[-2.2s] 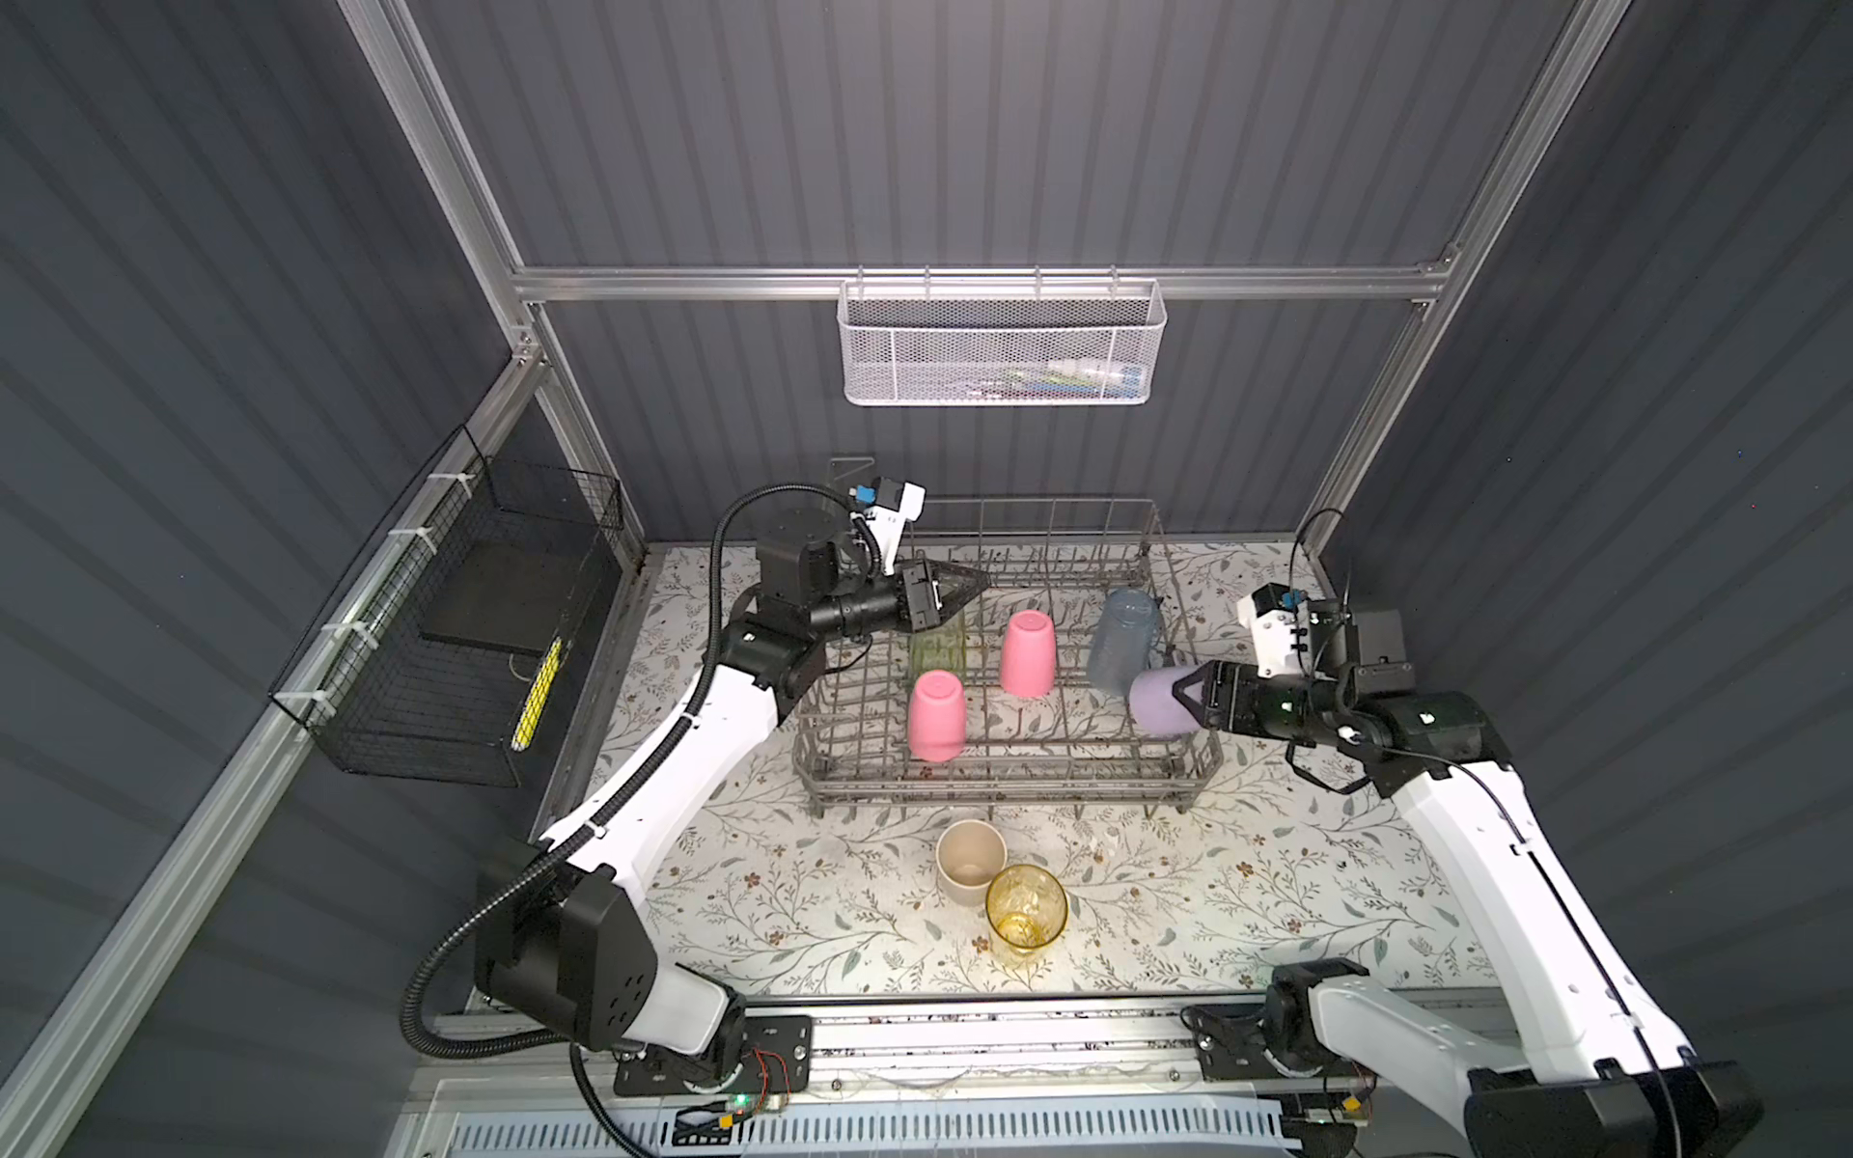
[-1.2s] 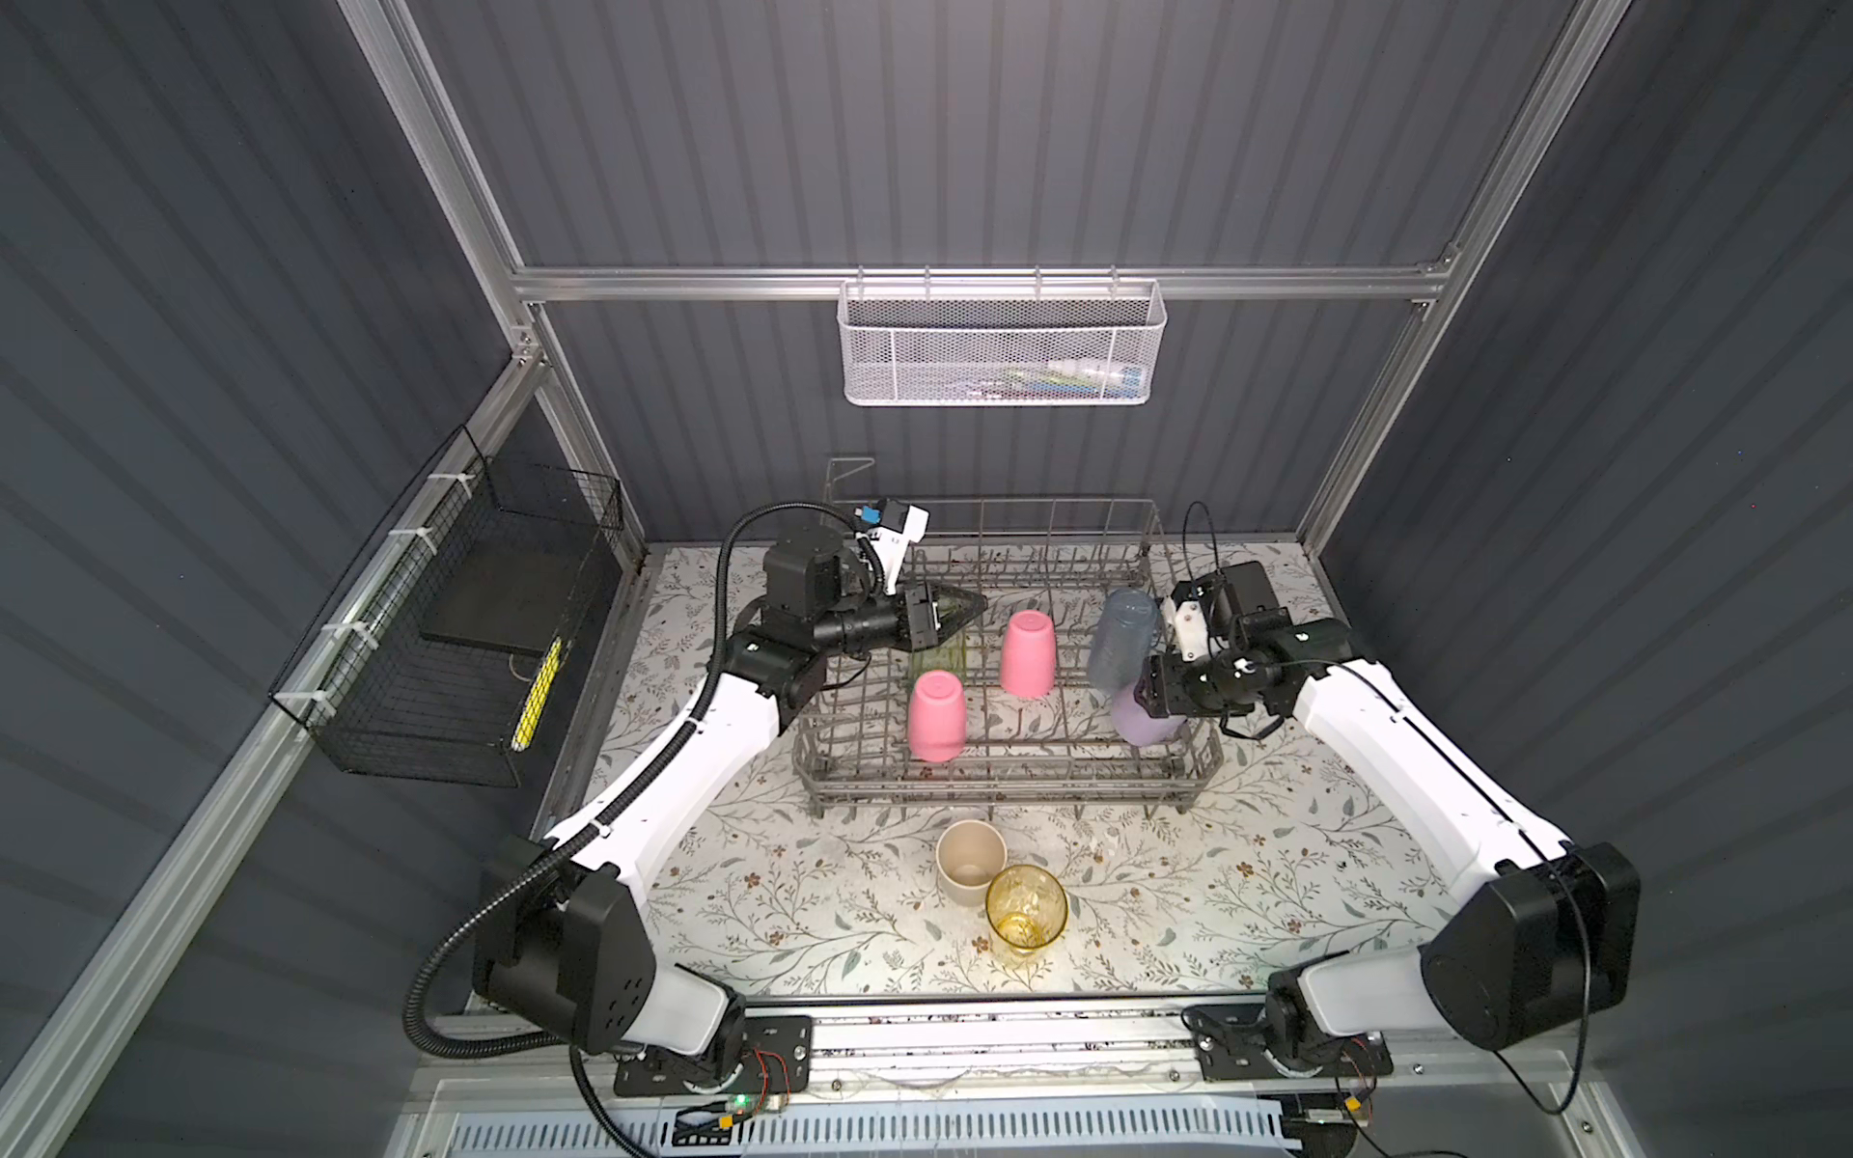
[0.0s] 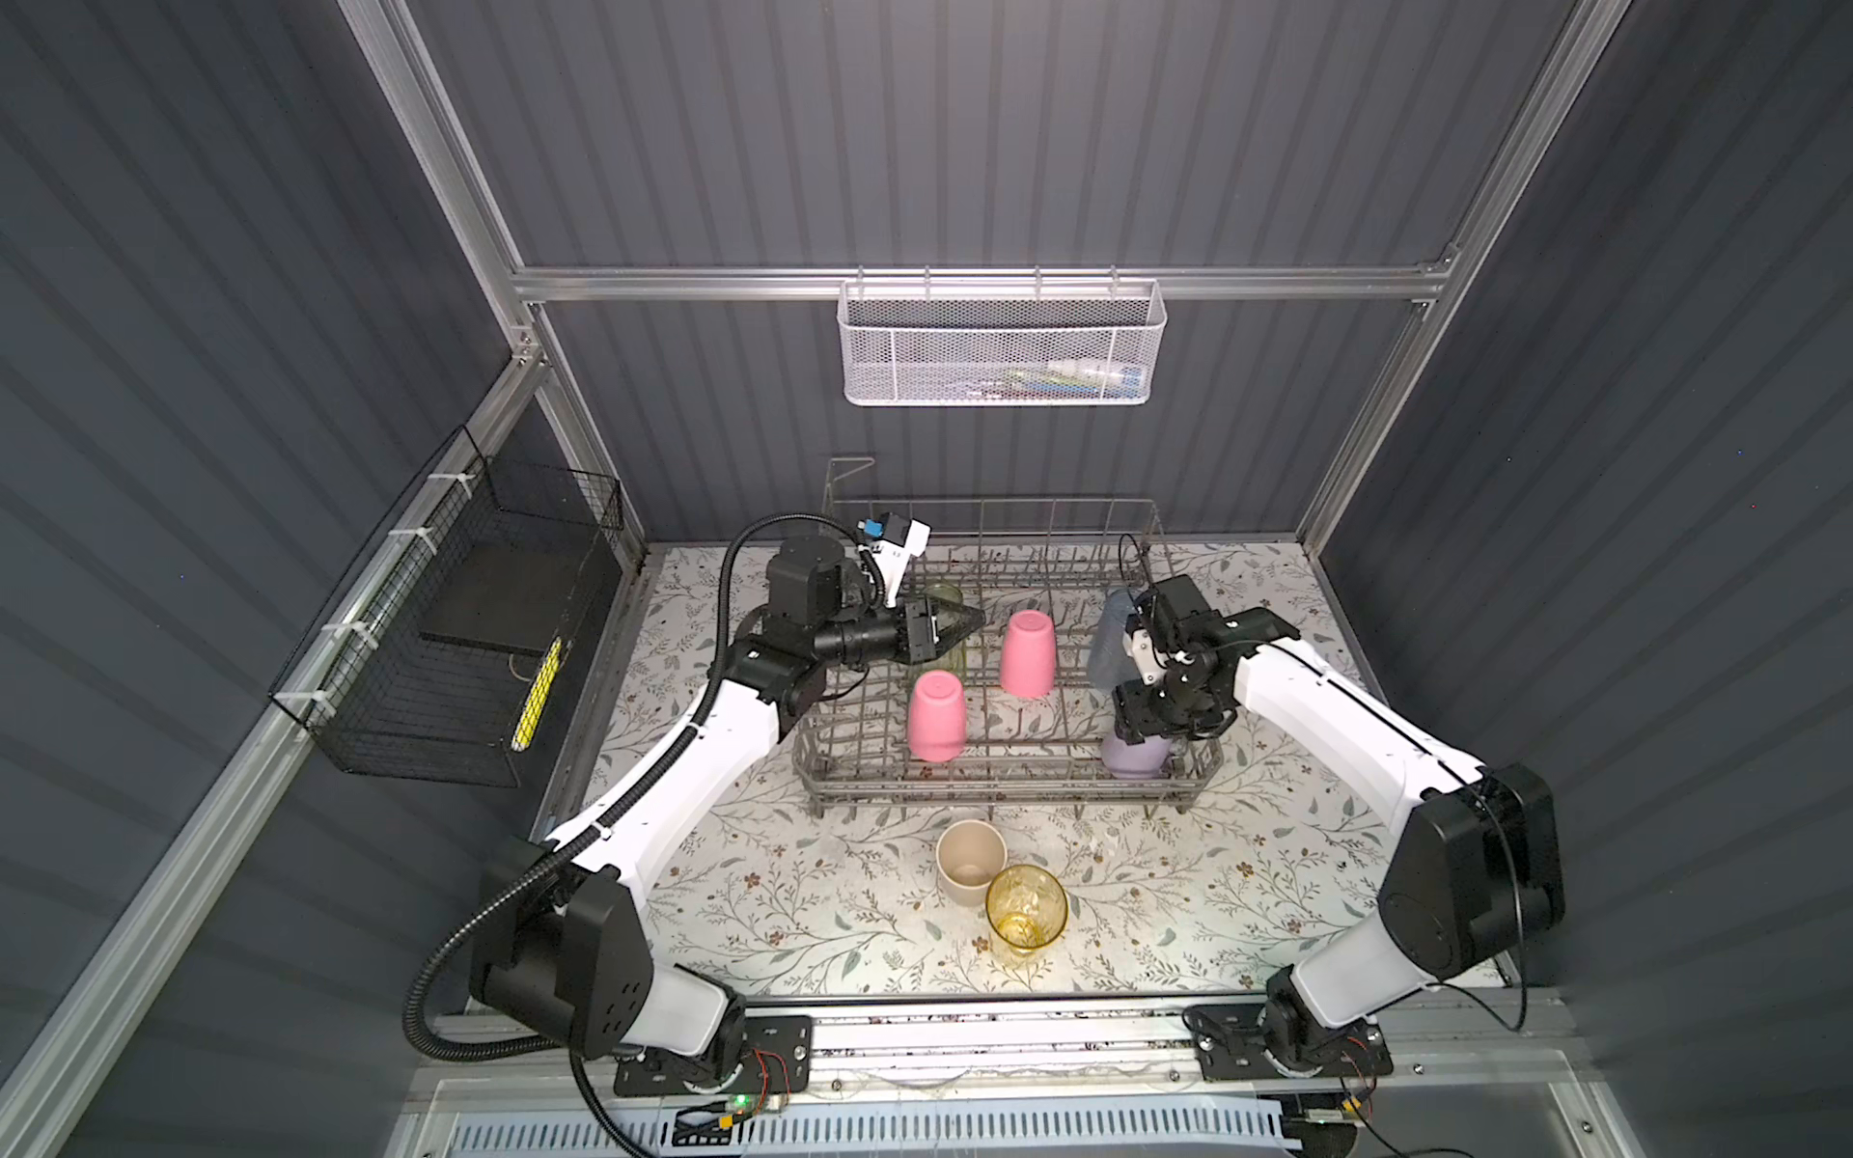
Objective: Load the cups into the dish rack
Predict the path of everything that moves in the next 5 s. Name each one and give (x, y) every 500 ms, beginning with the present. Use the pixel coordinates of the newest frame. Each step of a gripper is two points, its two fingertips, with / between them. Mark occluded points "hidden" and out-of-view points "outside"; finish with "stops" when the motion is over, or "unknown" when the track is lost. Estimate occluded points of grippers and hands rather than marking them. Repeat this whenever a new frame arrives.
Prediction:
clear yellow tumbler: (1025, 909) (1025, 909) (1025, 909) (1025, 909) (1025, 909) (1025, 909) (1034, 904) (1046, 898) (1053, 778) (1045, 706) (1034, 651)
left gripper: (984, 620)/(979, 614) (982, 622)/(976, 616) (959, 651)/(953, 645) (929, 687)/(924, 681) (933, 673)/(927, 666) (937, 657)/(931, 649) (938, 654)/(932, 646) (938, 654)/(932, 646) (955, 638)/(946, 629) (967, 628)/(957, 619) (979, 620)/(967, 611)
right gripper: (1118, 735)/(1164, 727) (1123, 715)/(1158, 701) (1128, 697)/(1130, 676) (1087, 783)/(1087, 769) (1065, 844)/(1071, 841) (1049, 886)/(1062, 895) (1061, 890)/(1075, 903) (1080, 884)/(1095, 898) (1109, 758)/(1116, 752) (1108, 703)/(1114, 690) (1100, 669)/(1106, 654)

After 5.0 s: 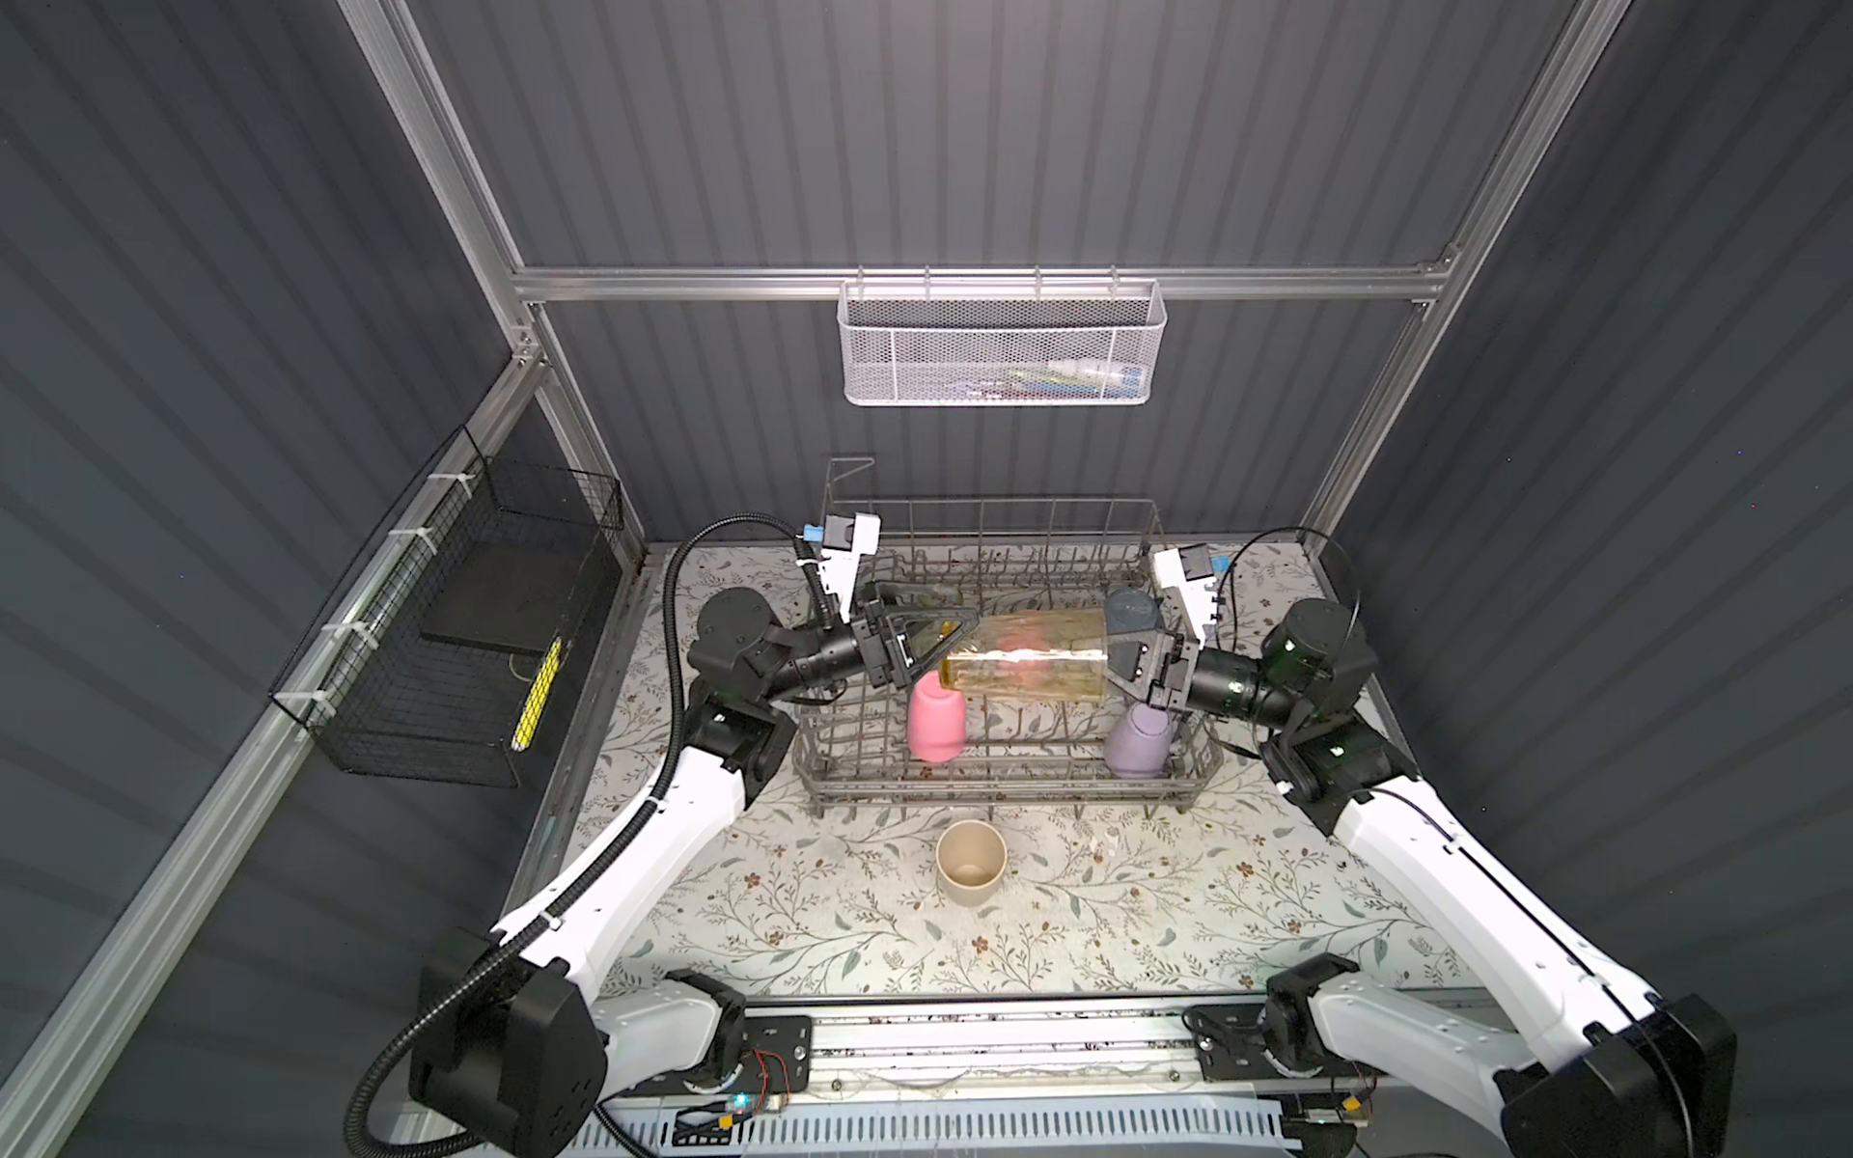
clear yellow tumbler: (1034, 651) (1026, 639) (1021, 637) (1018, 636) (1013, 634) (1010, 635) (1010, 636) (1009, 633) (1008, 635) (1010, 655) (1023, 687)
left gripper: (979, 620)/(967, 611) (986, 642)/(974, 633) (991, 649)/(979, 637) (995, 652)/(982, 637) (1000, 655)/(985, 637) (1002, 657)/(987, 637) (1002, 655)/(987, 636) (1004, 647)/(987, 630) (1005, 646)/(992, 629) (1005, 675)/(1015, 649) (1012, 710)/(1042, 687)
right gripper: (1100, 669)/(1106, 654) (1094, 653)/(1100, 641) (1091, 648)/(1097, 636) (1088, 645)/(1094, 633) (1085, 643)/(1091, 631) (1083, 644)/(1089, 631) (1087, 647)/(1093, 631) (1107, 642)/(1113, 628) (1132, 642)/(1138, 631) (1176, 669)/(1181, 662) (1195, 684)/(1200, 678)

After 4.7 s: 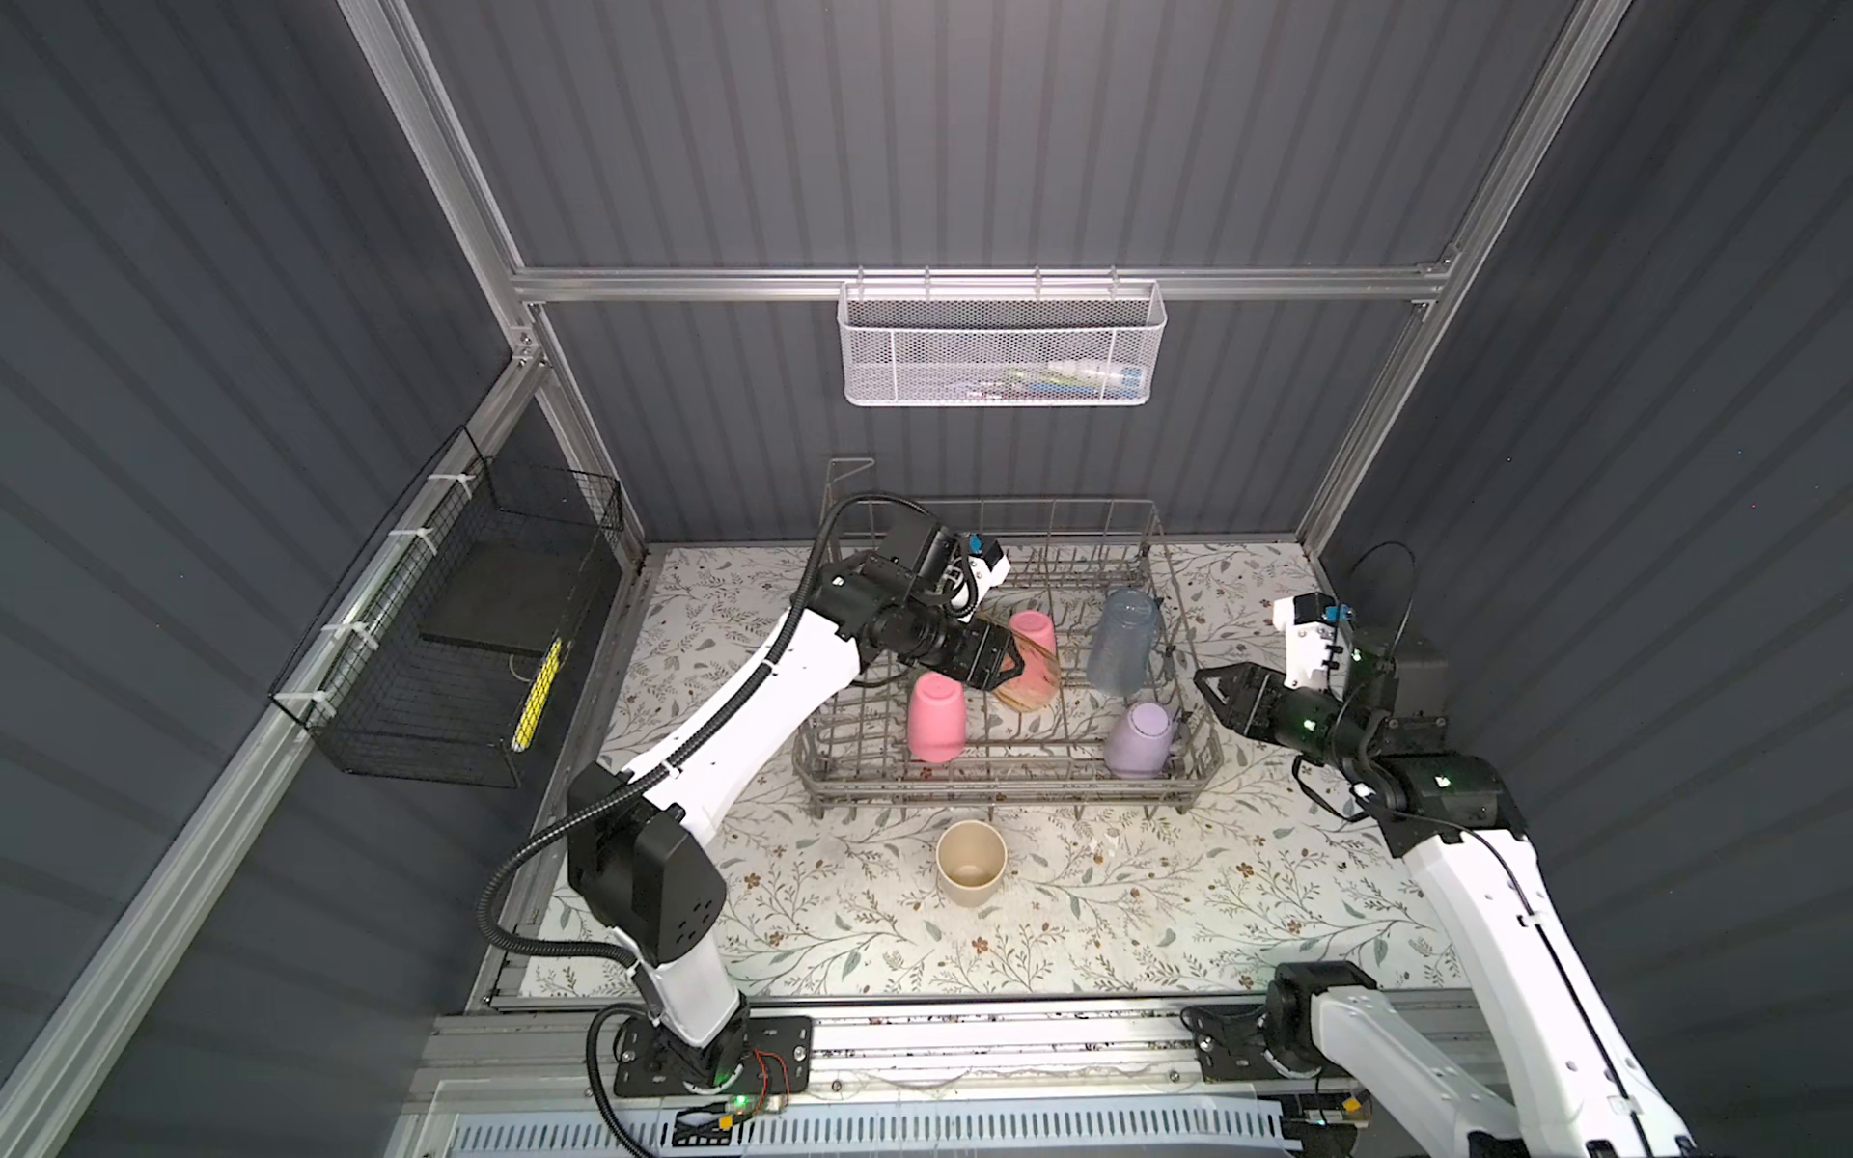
clear yellow tumbler: (1010, 663) (1031, 703) (1035, 705) (1037, 706) (1037, 706) (1037, 706) (1037, 706) (1037, 706) (1037, 705) (1040, 699) (1045, 692)
left gripper: (1005, 686)/(1025, 657) (1016, 727)/(1054, 706) (1020, 725)/(1061, 706) stops

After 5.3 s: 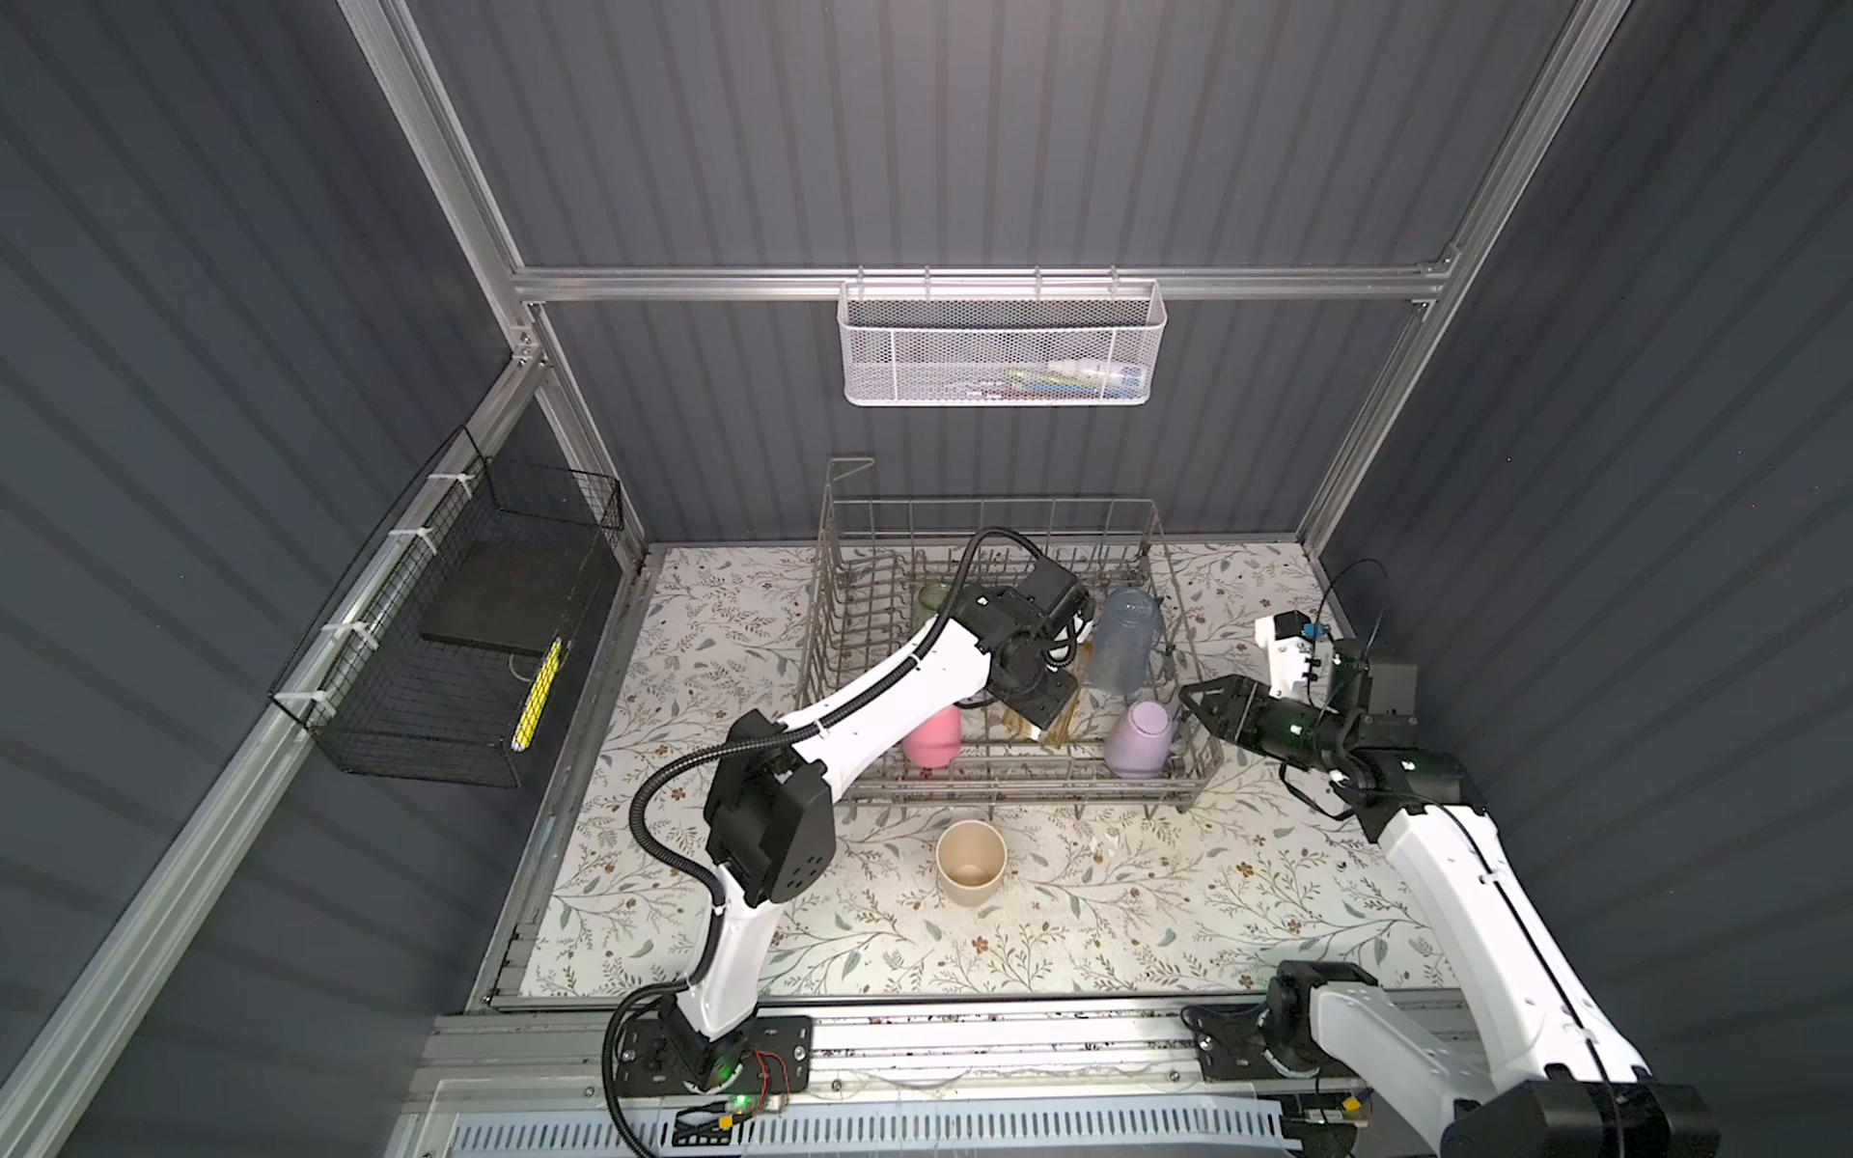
left gripper: (1028, 718)/(1068, 698) (1007, 697)/(1034, 667) (986, 676)/(1000, 637) (975, 675)/(987, 635) stops
right gripper: (1178, 692)/(1184, 686) (1128, 663)/(1132, 655) (1078, 634)/(1079, 623) (1052, 639)/(1052, 627) (1041, 647)/(1041, 635) (1037, 648)/(1037, 637) (1035, 642)/(1035, 631) (1037, 638)/(1037, 626) (1035, 644)/(1035, 633) (1031, 660)/(1030, 648) (1020, 686)/(1017, 674)

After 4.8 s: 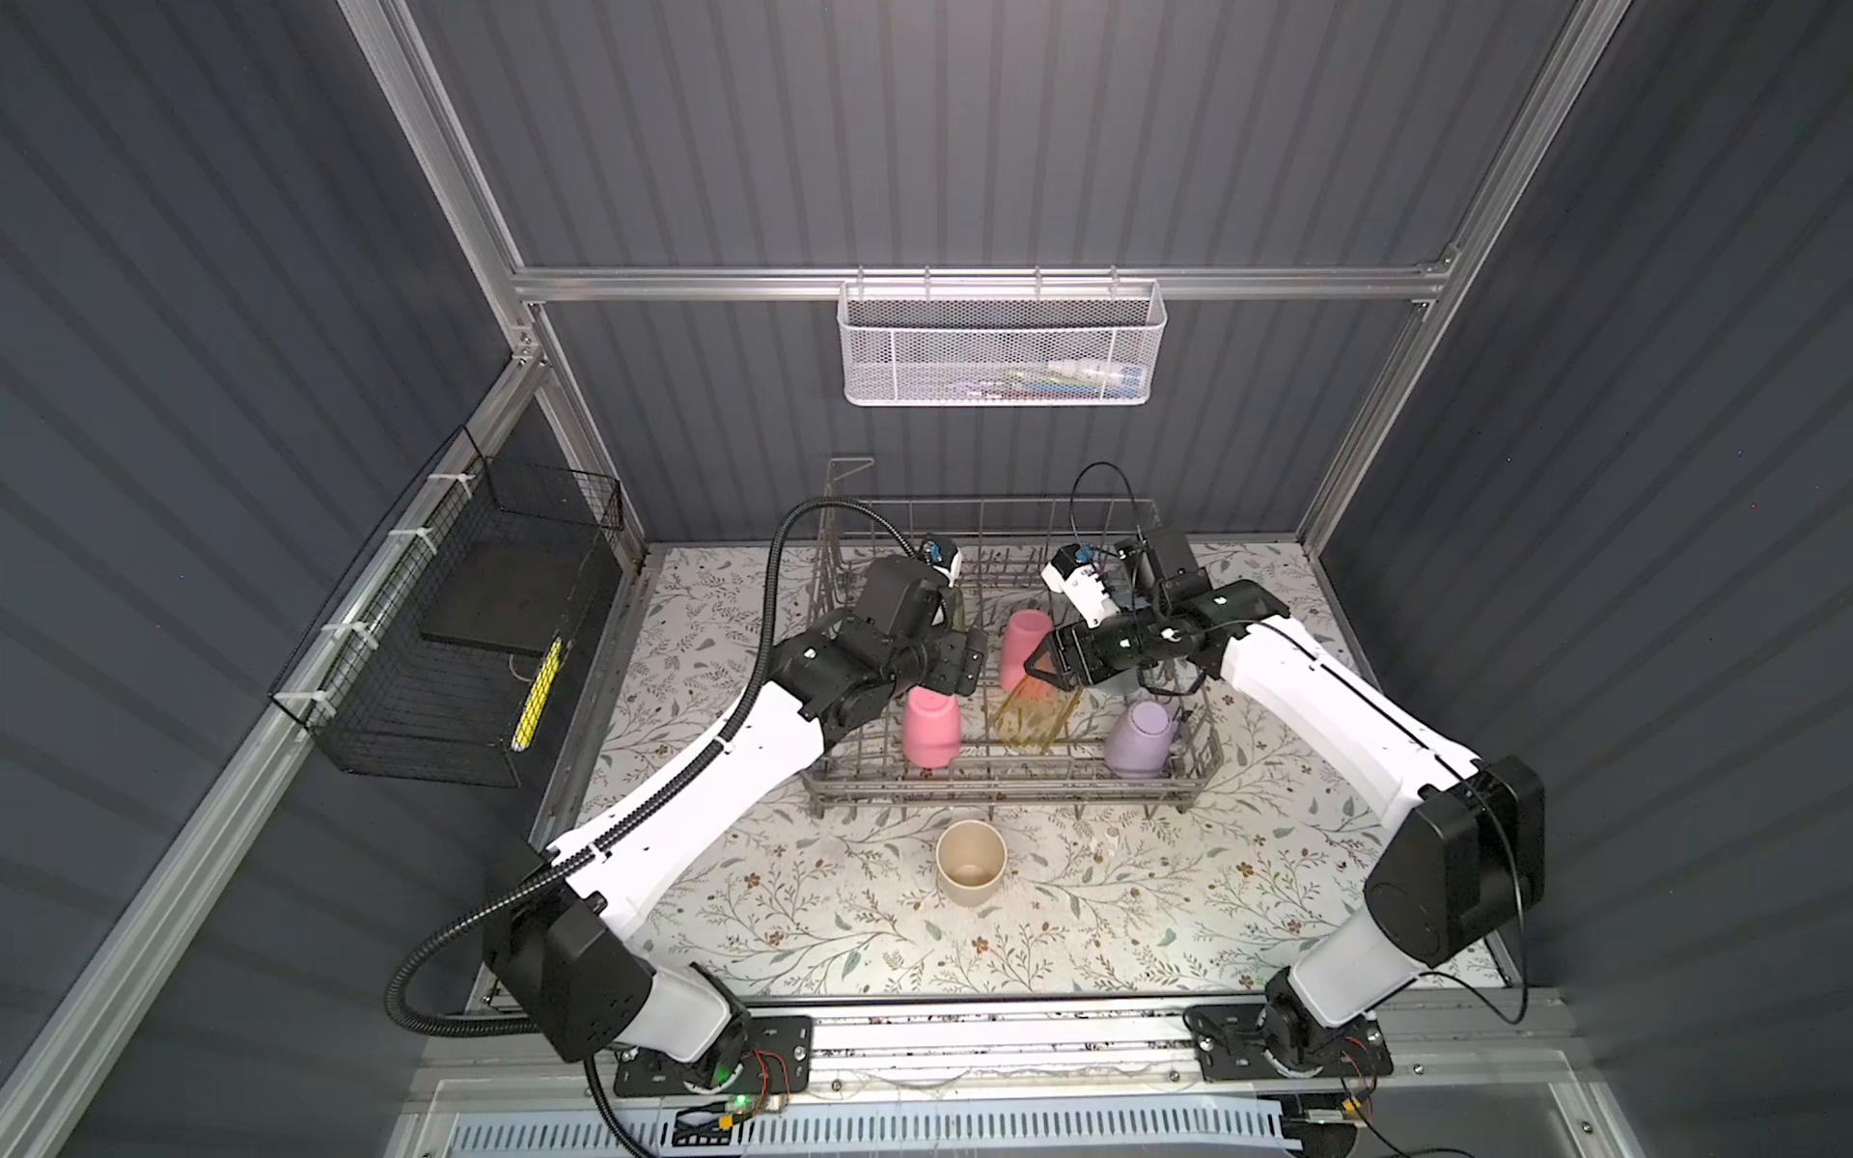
beige cup: (970, 860) (970, 860) (970, 860) (970, 860) (970, 860) hidden hidden hidden hidden (975, 817) (1005, 685)
left gripper: (970, 689)/(982, 648) (969, 690)/(981, 650) (965, 699)/(977, 658) (951, 705)/(964, 660) (936, 712)/(951, 663) (928, 694)/(938, 646) (920, 676)/(926, 629) (915, 663)/(917, 617) (913, 665)/(916, 618) (916, 666)/(919, 620) (940, 668)/(947, 622)
right gripper: (1028, 672)/(1025, 660) (1013, 699)/(1010, 687) (1013, 708)/(1013, 696) (1033, 718)/(1033, 705) (1053, 729)/(1053, 714) (1020, 790)/(1028, 784) (983, 854)/(1000, 857) (963, 892)/(985, 900) (978, 875)/(997, 883) (994, 838)/(1011, 844) (1018, 694)/(1038, 683)

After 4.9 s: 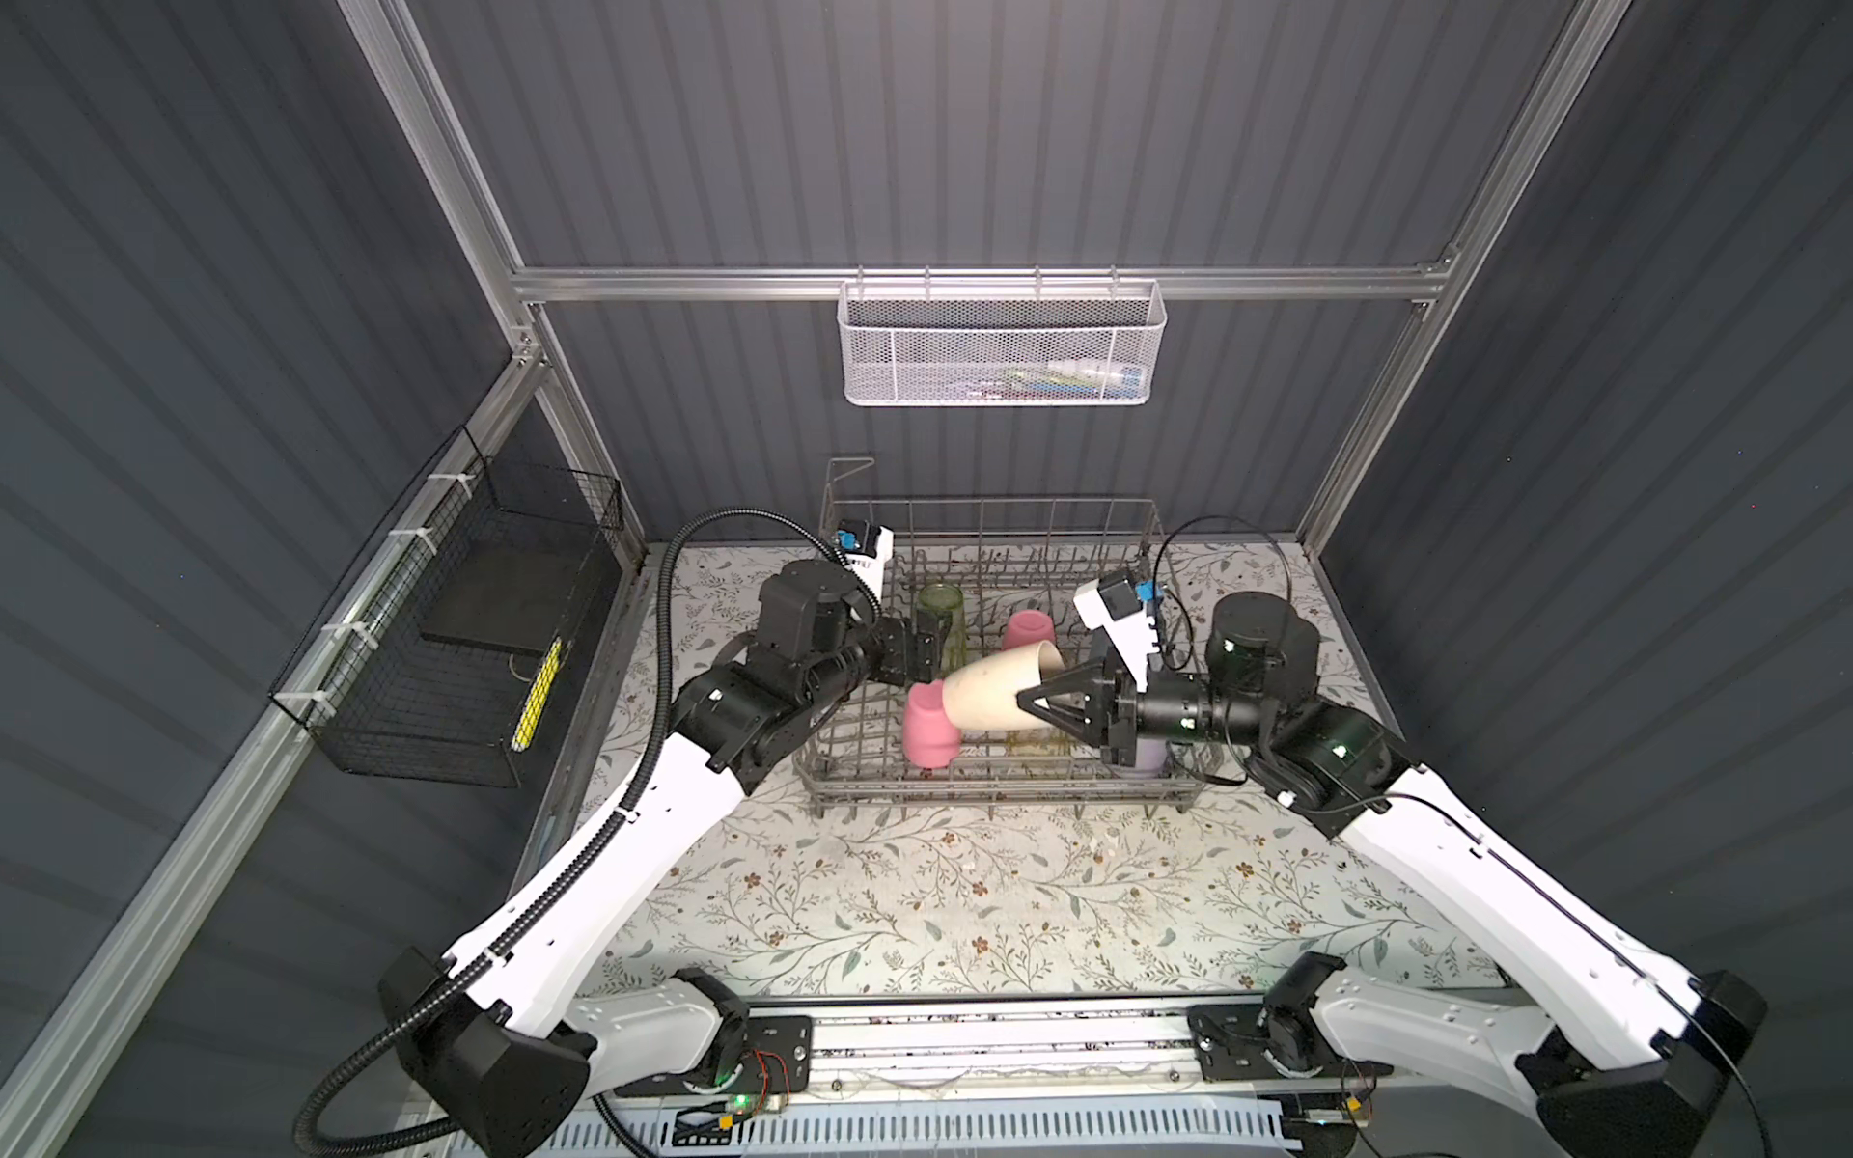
beige cup: (1005, 689) (1010, 657) (1009, 645) (1008, 633) (1007, 631) (1002, 634) (1002, 636) (1002, 640) (983, 606) (929, 599) (892, 624)
left gripper: (938, 669)/(947, 622) (950, 663)/(950, 620) (969, 654)/(963, 622) (989, 645)/(976, 625) (993, 643)/(979, 625) (996, 646)/(982, 628) (998, 646)/(984, 628) (997, 649)/(983, 633) (982, 617)/(966, 599) (927, 617)/(927, 584) (889, 644)/(906, 609)
right gripper: (1016, 701)/(1037, 689) (1031, 654)/(1045, 646) (1035, 640)/(1048, 632) (1039, 625)/(1051, 619) (1039, 622)/(1051, 617) (1037, 622)/(1048, 617) (1037, 620)/(1048, 615) (1056, 620)/(1067, 612) (1108, 621)/(1118, 614) (1150, 657)/(1159, 651) (1160, 676)/(1168, 670)

